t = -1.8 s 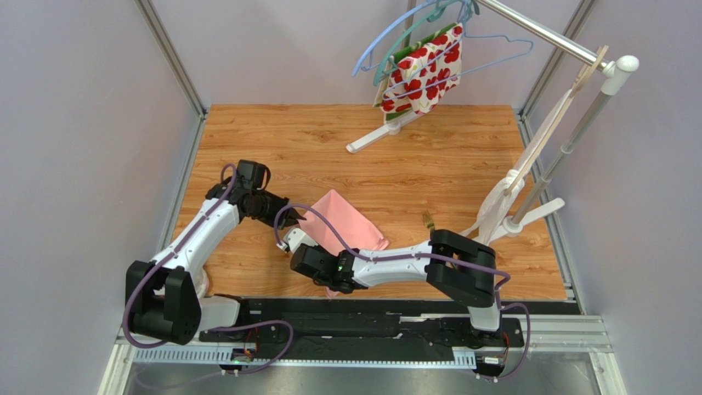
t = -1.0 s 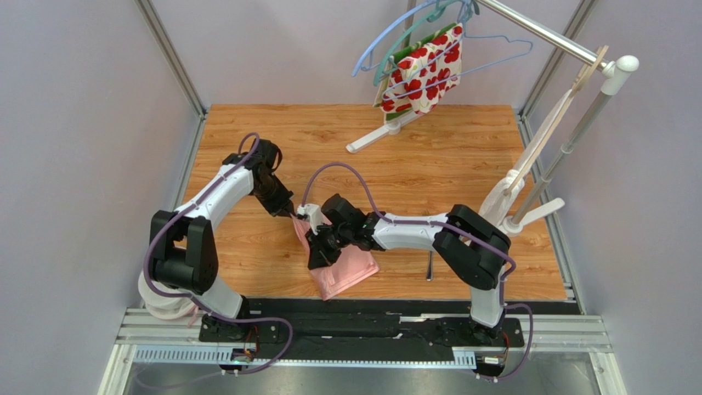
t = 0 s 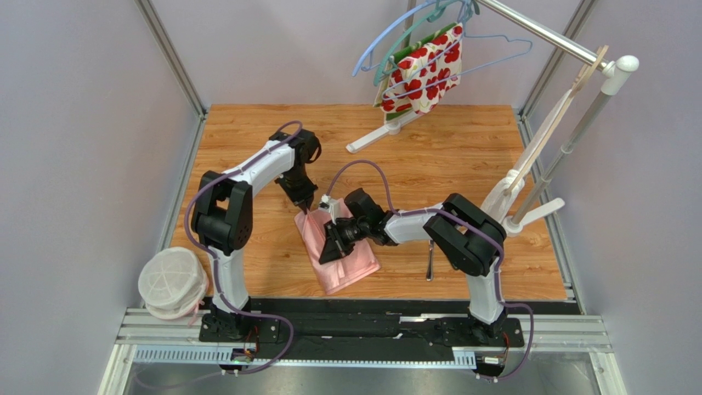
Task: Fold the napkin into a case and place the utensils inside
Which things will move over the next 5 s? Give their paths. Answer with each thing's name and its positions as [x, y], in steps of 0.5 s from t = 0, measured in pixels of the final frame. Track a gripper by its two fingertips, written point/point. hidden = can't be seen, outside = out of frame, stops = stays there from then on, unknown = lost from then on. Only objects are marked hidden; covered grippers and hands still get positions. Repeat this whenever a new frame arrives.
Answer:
pink napkin: [337, 247] [334, 240] [333, 236] [334, 234] [335, 232] [335, 232] [335, 232] [334, 232] [335, 231] [339, 230] [341, 228]
robot's left gripper: [305, 211]/[305, 211] [305, 209]/[305, 209] [304, 201]/[304, 201] [312, 200]/[312, 200] [313, 199]/[313, 199] [315, 200]/[315, 200] [317, 199]/[317, 199] [317, 198]/[317, 198] [306, 182]/[315, 180] [316, 232]/[316, 232] [323, 234]/[323, 234]
robot's right gripper: [319, 263]/[319, 263] [327, 268]/[328, 267] [335, 263]/[345, 261] [348, 245]/[353, 245] [350, 245]/[352, 245] [337, 239]/[339, 239] [334, 251]/[334, 251] [334, 256]/[334, 256] [334, 255]/[334, 255] [338, 250]/[338, 250] [352, 233]/[352, 233]

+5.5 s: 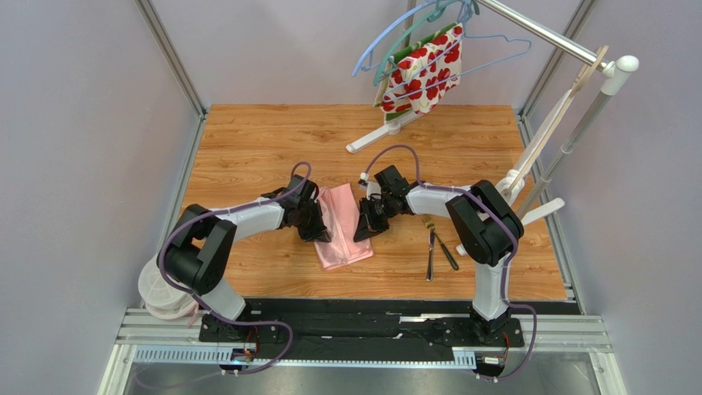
robot's left gripper: [330, 239]/[330, 239] [325, 223]/[325, 223] [322, 238]/[322, 238] [323, 249]/[323, 249] [326, 249]/[326, 249] [323, 250]/[323, 250] [326, 210]/[326, 210] [329, 200]/[329, 200] [331, 195]/[331, 195] [324, 193]/[324, 193] [326, 183]/[326, 183]
robot's right gripper: [355, 240]/[355, 240] [352, 239]/[353, 239] [319, 202]/[322, 203] [309, 229]/[310, 230] [308, 231]/[309, 231] [313, 212]/[315, 213] [346, 223]/[347, 224] stops

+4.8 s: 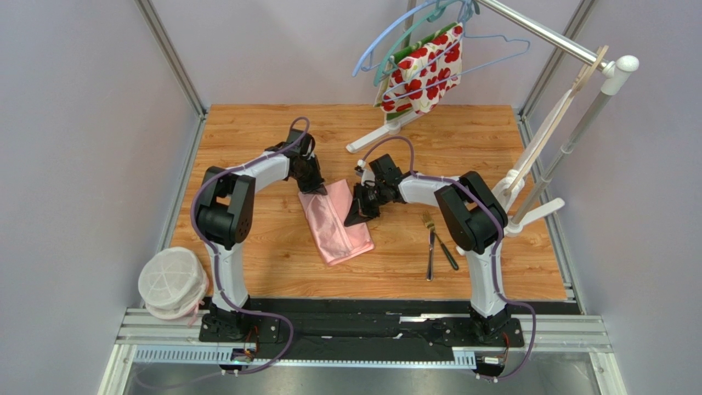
robot's left gripper: [326, 192]/[326, 192] [320, 187]/[320, 187] [315, 198]/[315, 198] [317, 197]/[317, 197] [315, 196]/[315, 196] [316, 197]/[316, 197] [316, 196]/[316, 196] [318, 187]/[320, 186] [363, 228]/[368, 229] [367, 236]/[376, 239] [368, 238]/[378, 242]
robot's right gripper: [346, 224]/[346, 224] [346, 224]/[346, 224] [346, 224]/[346, 224] [328, 216]/[329, 216] [315, 247]/[318, 246] [325, 259]/[327, 259] [329, 267]/[332, 267] [350, 212]/[360, 213] [378, 230]/[393, 235] [403, 222]/[424, 232] [404, 222]/[425, 231]

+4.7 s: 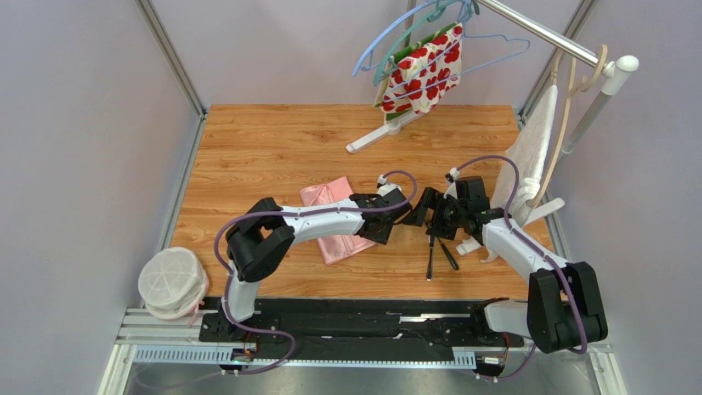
pink napkin: [338, 221] [335, 221] [333, 225] [333, 228] [333, 230] [333, 232] [340, 231] [354, 228] [354, 225] [344, 226] [340, 229]
robot's left gripper: [369, 234]/[381, 238] [369, 241]/[369, 241] [360, 243]/[360, 243] [358, 243]/[358, 243] [359, 244]/[359, 244] [359, 244]/[359, 244] [361, 243]/[361, 243] [378, 243]/[378, 243] [352, 245]/[352, 245] [347, 248]/[347, 248] [347, 252]/[347, 252]
robot's right gripper: [404, 222]/[425, 231] [403, 224]/[423, 233] [376, 201]/[394, 211] [351, 207]/[369, 216] [342, 196]/[356, 204] [348, 192]/[355, 197] [358, 194]/[359, 195] [386, 196]/[386, 196] [377, 187]/[377, 187] [363, 187]/[363, 187] [352, 189]/[352, 189]

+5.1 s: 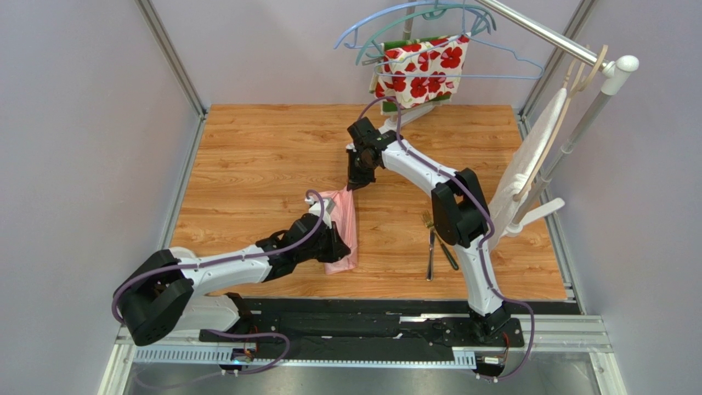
pink napkin: [339, 229] [342, 229] [360, 226] [368, 227] [353, 230] [354, 233] [355, 235] [353, 234] [358, 232] stops
robot's left gripper: [349, 251]/[349, 251] [349, 252]/[349, 252] [383, 251]/[383, 251] [368, 252]/[368, 252] [358, 256]/[358, 256] [359, 259]/[359, 259] [359, 259]/[359, 259] [363, 259]/[365, 259] [346, 223]/[350, 222] [351, 223]/[353, 223] [347, 209]/[348, 208]
robot's right gripper: [351, 188]/[351, 188] [351, 187]/[351, 187] [390, 194]/[391, 194] [389, 190]/[389, 190] [367, 192]/[368, 192] [364, 190]/[373, 190] [366, 194]/[373, 194] [367, 193]/[367, 193] [366, 191]/[367, 191] [366, 189]/[371, 190] [367, 194]/[378, 199]

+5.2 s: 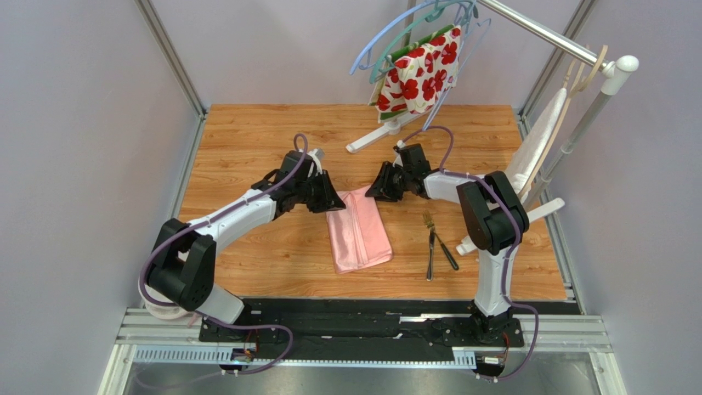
robot's left gripper: [343, 206]/[344, 206] [329, 197]/[334, 196] [332, 197]/[337, 197] [330, 201]/[335, 202] [329, 202]/[333, 203] [323, 198]/[326, 199] [327, 204]/[327, 204] [332, 201]/[332, 201] [332, 203]/[333, 203] [332, 213]/[337, 213] [334, 208]/[339, 209]
robot's right gripper: [366, 195]/[372, 197] [363, 189]/[363, 189] [362, 189]/[362, 189] [360, 188]/[360, 188] [359, 187]/[359, 187] [360, 189]/[360, 189] [359, 190]/[359, 190] [341, 199]/[341, 199] [342, 208]/[342, 208] stops

